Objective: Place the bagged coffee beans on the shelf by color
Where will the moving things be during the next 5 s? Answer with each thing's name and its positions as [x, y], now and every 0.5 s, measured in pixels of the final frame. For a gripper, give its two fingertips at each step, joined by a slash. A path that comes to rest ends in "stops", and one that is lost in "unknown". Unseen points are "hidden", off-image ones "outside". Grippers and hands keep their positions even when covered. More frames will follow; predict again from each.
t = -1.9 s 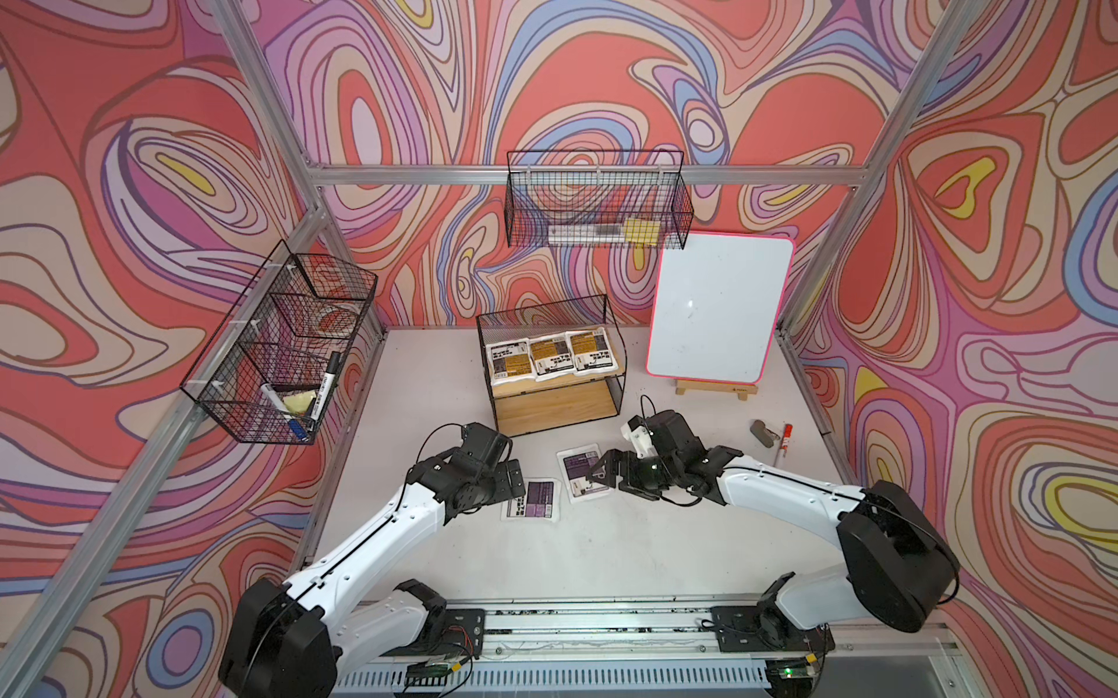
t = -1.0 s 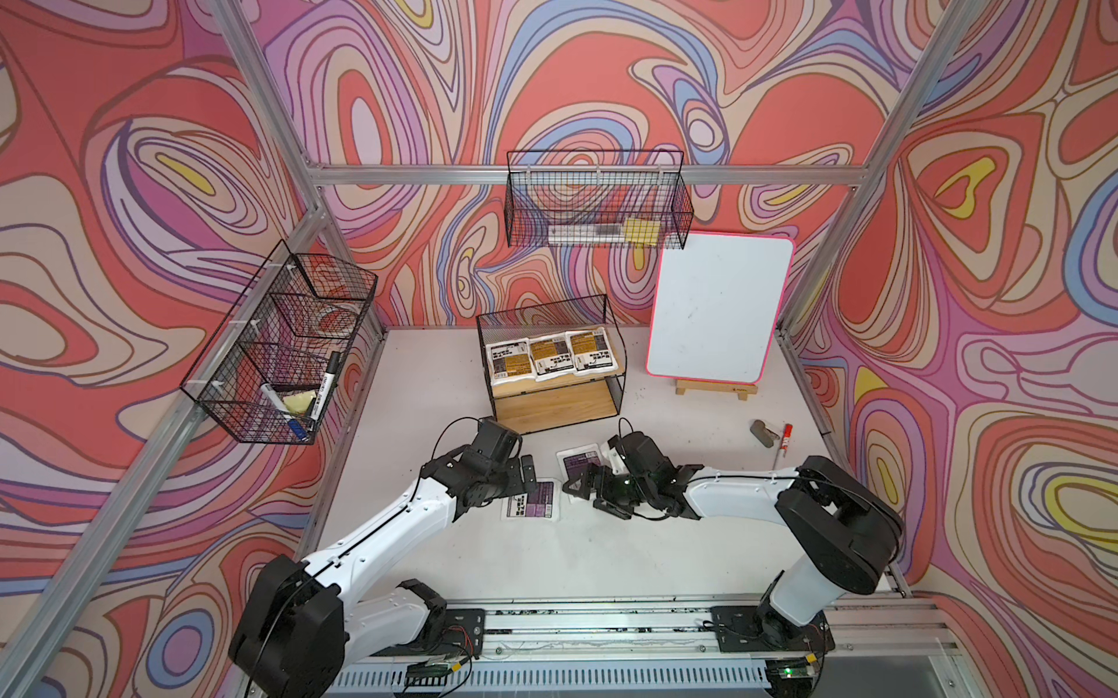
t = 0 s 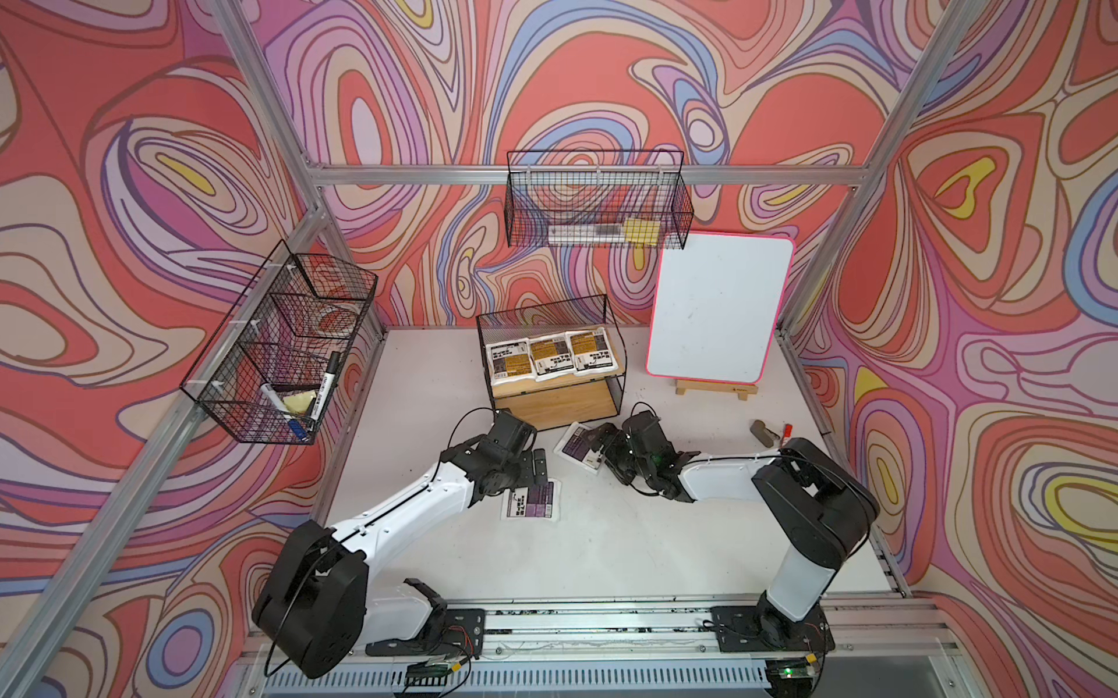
purple coffee bag: [583, 447] [580, 449] [579, 453] [590, 470] stops
robot's left gripper: [500, 471]/[542, 465] [502, 470]/[544, 465] [505, 469]/[547, 464] [515, 466]/[557, 465] [530, 463]/[571, 468] stops
robot's right gripper: [585, 437]/[606, 461] [590, 449]/[601, 464] [598, 466]/[598, 467] [616, 481]/[617, 482] [608, 481]/[621, 489] [604, 481]/[616, 492] [603, 483]/[615, 496] [594, 480]/[602, 493] [589, 471]/[596, 484] [600, 481]/[602, 489] [599, 483]/[600, 484]

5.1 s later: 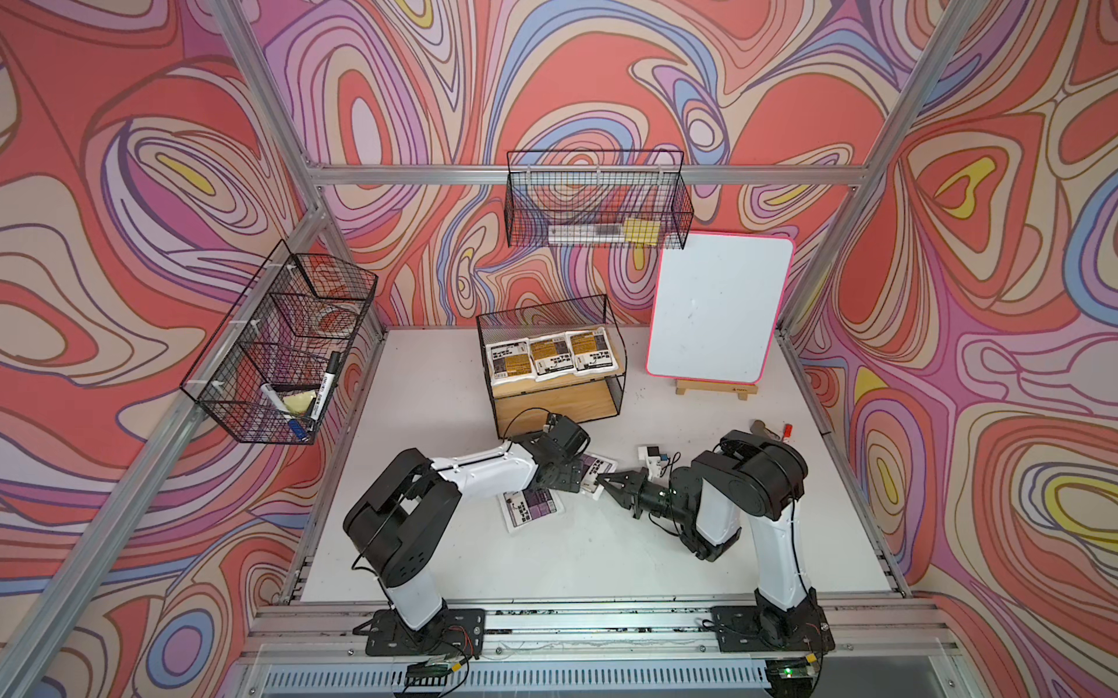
purple coffee bag: [589, 473] [594, 471] [570, 426] [548, 417] [539, 408] [526, 408] [521, 408] stops
robot's left gripper: [531, 468]/[572, 473] [527, 409]/[573, 411] [471, 426]/[518, 418] [453, 436]/[500, 423] [444, 451]/[489, 433] [443, 451]/[486, 431] [441, 451]/[485, 430] [441, 451]/[485, 430] [441, 452]/[485, 431] [450, 480]/[491, 458] [472, 516]/[514, 498]
robot's right gripper: [600, 482]/[600, 483] [608, 478]/[608, 479] [583, 434]/[583, 435] [559, 424]/[559, 426] [545, 413]/[545, 414] [527, 412]/[528, 414] [521, 411]/[523, 418] [513, 407]/[518, 420] [515, 417]/[526, 437] [536, 424]/[554, 441] [560, 451]/[586, 460]

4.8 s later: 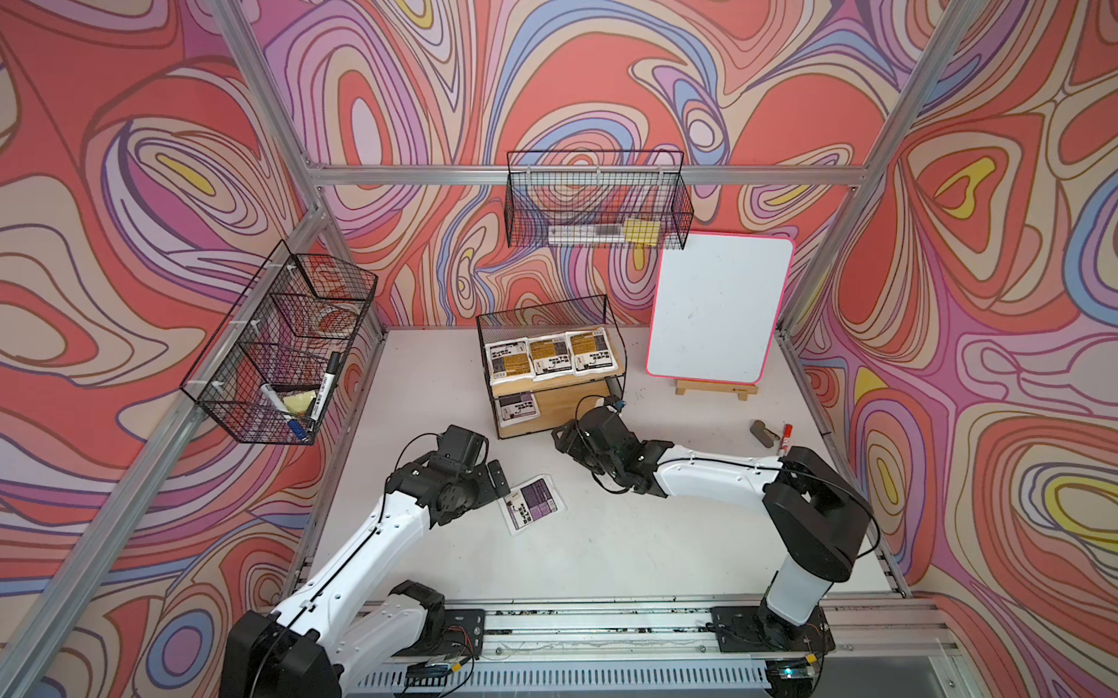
purple coffee bag: [531, 503] [531, 503] [530, 503] [526, 501] [522, 497] [527, 492] [547, 482] [563, 469] stops
robot's left gripper: [462, 502]/[503, 481] [475, 514]/[517, 496] [470, 491]/[511, 471] [466, 488]/[506, 467] [465, 501]/[506, 479] [493, 512]/[531, 494] [550, 497]/[585, 485] [532, 465]/[572, 458] [510, 464]/[551, 461] [502, 470]/[543, 467] [503, 473]/[543, 470]
robot's right gripper: [555, 432]/[577, 447] [554, 489]/[579, 491] [549, 538]/[572, 538] [528, 529]/[551, 533] [521, 462]/[539, 472] [556, 478]/[576, 489] [595, 464]/[614, 479] [604, 471]/[623, 488] [593, 472]/[610, 489] [584, 473]/[600, 490] [577, 466]/[589, 482]

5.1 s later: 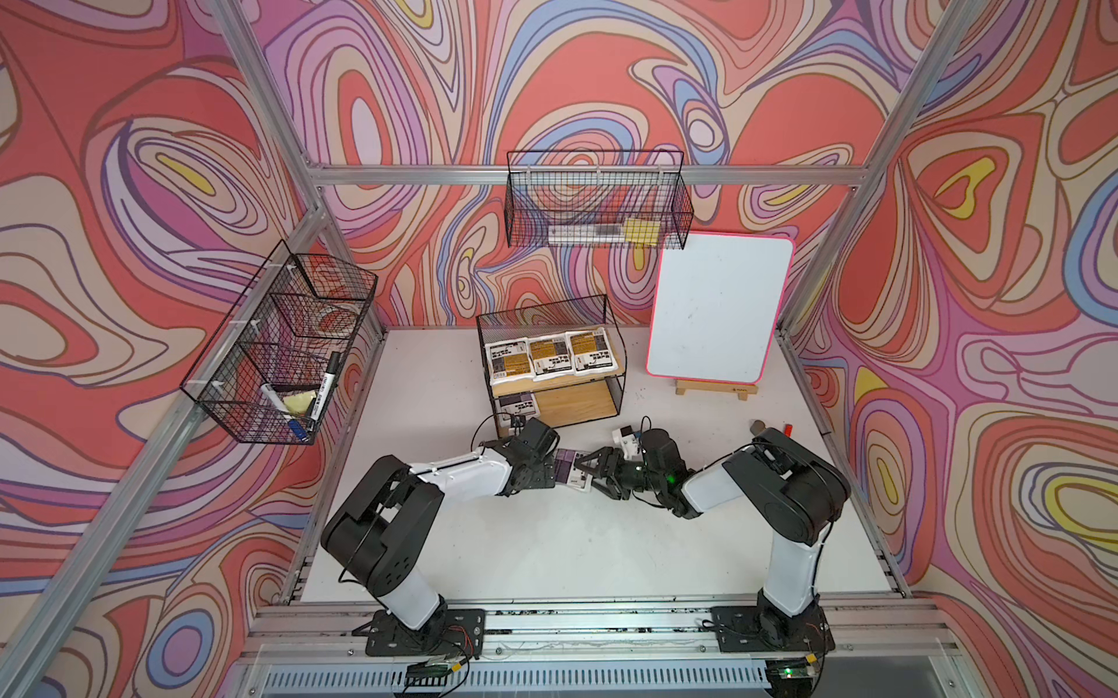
purple coffee bag: [570, 468] [570, 468] [581, 468] [579, 447] [572, 419] [570, 406] stops
robot's left gripper: [503, 473]/[543, 470] [503, 474]/[543, 471] [491, 467]/[533, 460] [487, 466]/[525, 447] [498, 465]/[529, 437] [496, 464]/[525, 434] [489, 464]/[518, 433] [483, 468]/[513, 437] [482, 468]/[513, 437] [480, 467]/[510, 436] [466, 460]/[500, 432]
robot's right gripper: [576, 465]/[586, 480] [581, 474]/[581, 475] [594, 478]/[594, 479] [590, 456]/[590, 457] [579, 428]/[579, 429] [574, 417]/[574, 418] [570, 406]/[570, 407] [564, 392]/[564, 404] [562, 388]/[563, 408] [568, 405]/[572, 427] [597, 424]/[609, 450]

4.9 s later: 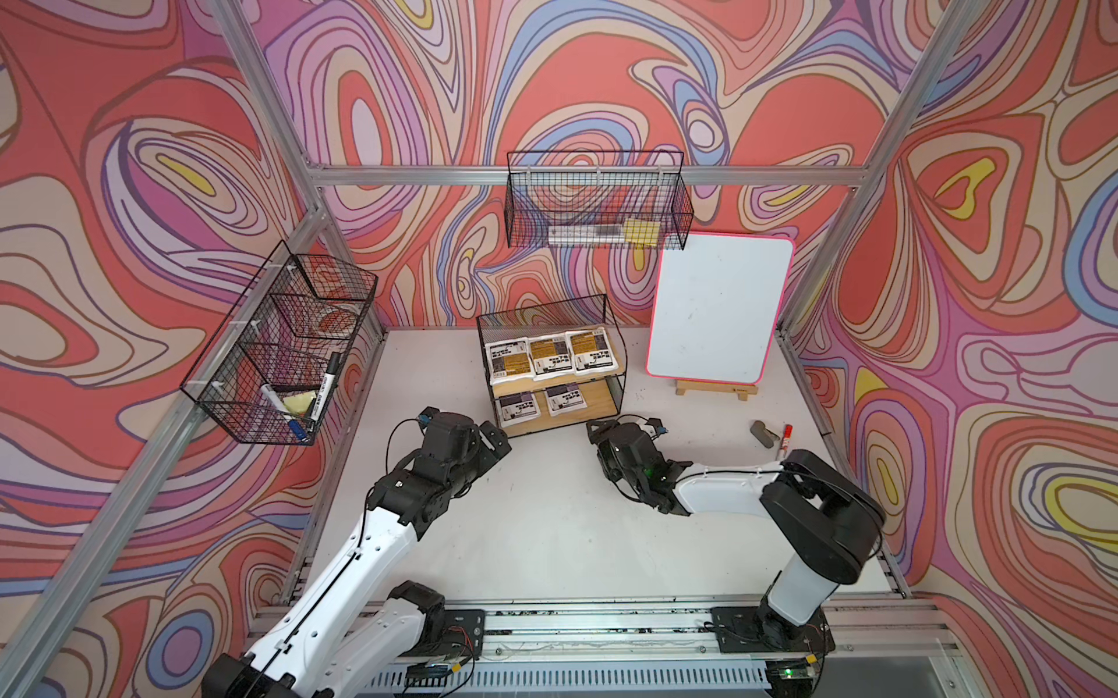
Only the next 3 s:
robot's left gripper: [471, 462]/[503, 432] [453, 452]/[492, 428] [431, 407]/[478, 393] [432, 382]/[483, 383] [421, 397]/[467, 396] [428, 427]/[470, 428] [434, 418]/[474, 421]
robot's right gripper: [589, 424]/[600, 448] [638, 424]/[664, 454] [675, 396]/[715, 418] [728, 370]/[773, 392] [748, 397]/[791, 416] [715, 405]/[757, 414] [712, 400]/[754, 407]

